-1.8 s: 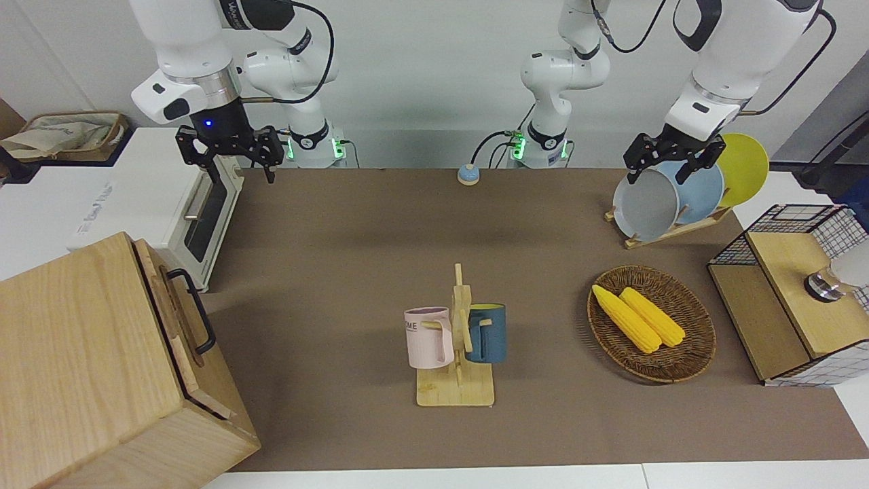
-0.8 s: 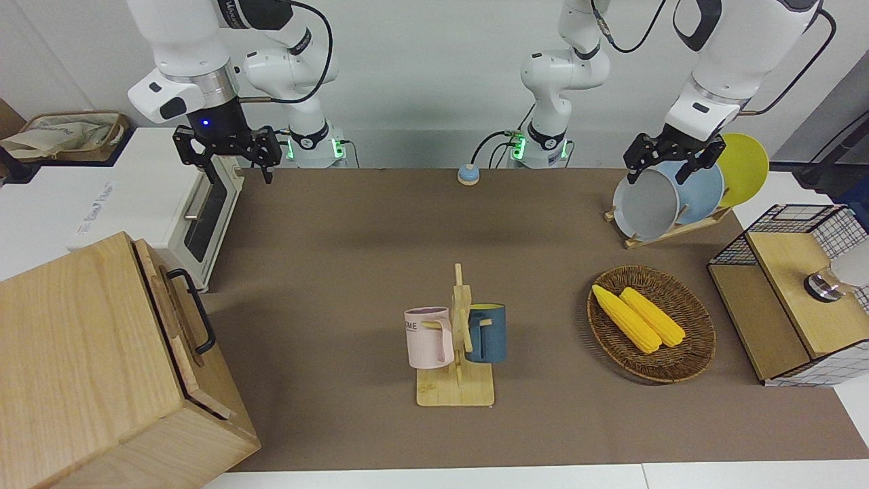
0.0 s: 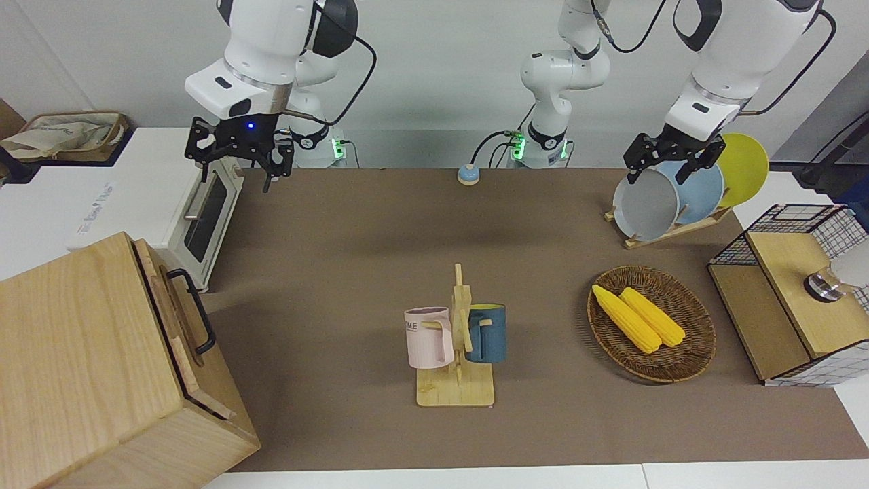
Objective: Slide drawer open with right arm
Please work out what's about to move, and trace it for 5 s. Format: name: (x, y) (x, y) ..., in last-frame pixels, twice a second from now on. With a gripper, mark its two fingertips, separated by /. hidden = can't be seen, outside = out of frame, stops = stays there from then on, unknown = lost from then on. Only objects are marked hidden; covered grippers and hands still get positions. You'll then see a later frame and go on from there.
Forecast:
wooden drawer with black handle: (100, 369) (100, 369) (100, 369) (100, 369) (100, 369) (100, 369) (100, 369) (100, 369) (100, 369) (112, 364) (144, 348)
robot's right gripper: (207, 179)/(263, 188) (202, 195)/(252, 210) (205, 219)/(247, 238) (217, 245)/(248, 266) (226, 266)/(248, 289) (199, 286)/(222, 308) (188, 301)/(210, 322) (181, 309)/(197, 324) (181, 319)/(186, 323) (186, 318)/(191, 321) (233, 295)/(237, 299)

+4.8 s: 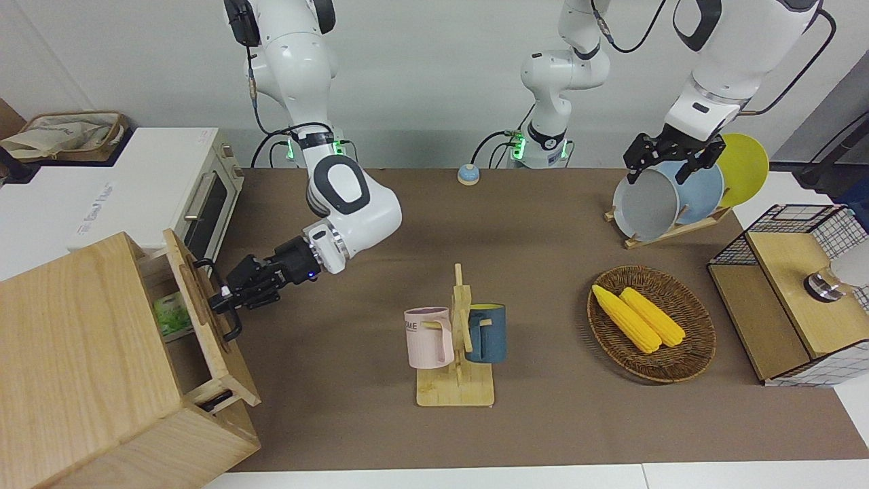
wooden drawer with black handle: (126, 357) (170, 335) (210, 315) (231, 304) stops
small green packet: (172, 315) (219, 294) (260, 274) (281, 264) (290, 259) stops
robot's right gripper: (210, 306)/(214, 310) (262, 282)/(265, 286) (301, 264)/(303, 268) (327, 250)/(328, 254) (330, 248)/(332, 253) (340, 235)/(347, 257) (345, 232)/(353, 255) (365, 223)/(377, 245) (357, 203)/(390, 221) (315, 192)/(362, 203) (265, 184)/(317, 186)

